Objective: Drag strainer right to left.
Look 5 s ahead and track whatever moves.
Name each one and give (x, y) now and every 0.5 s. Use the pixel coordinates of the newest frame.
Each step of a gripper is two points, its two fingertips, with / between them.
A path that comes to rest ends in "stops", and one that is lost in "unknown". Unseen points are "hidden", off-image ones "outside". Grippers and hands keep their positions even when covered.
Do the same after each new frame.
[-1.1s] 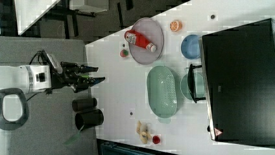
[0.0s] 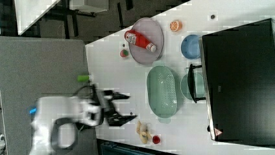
green oval strainer: (162, 92) (162, 92) (161, 92) (159, 92) (156, 93) (145, 94) (135, 96) (128, 95) (123, 94) (119, 94) (115, 93)
black robot gripper: (130, 97)/(137, 116) (149, 88)/(154, 105) (156, 84)/(161, 100) (155, 85)/(159, 101) (152, 86)/(155, 101) (143, 87)/(146, 102) (135, 89)/(136, 103) (128, 88)/(130, 102) (123, 86)/(124, 99) (118, 86)/(119, 99) (115, 88)/(117, 101)

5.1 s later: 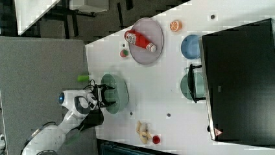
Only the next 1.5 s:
black robot gripper: (115, 88)/(116, 102) (94, 76)/(99, 91) (94, 70)/(102, 88) (111, 69)/(122, 91)

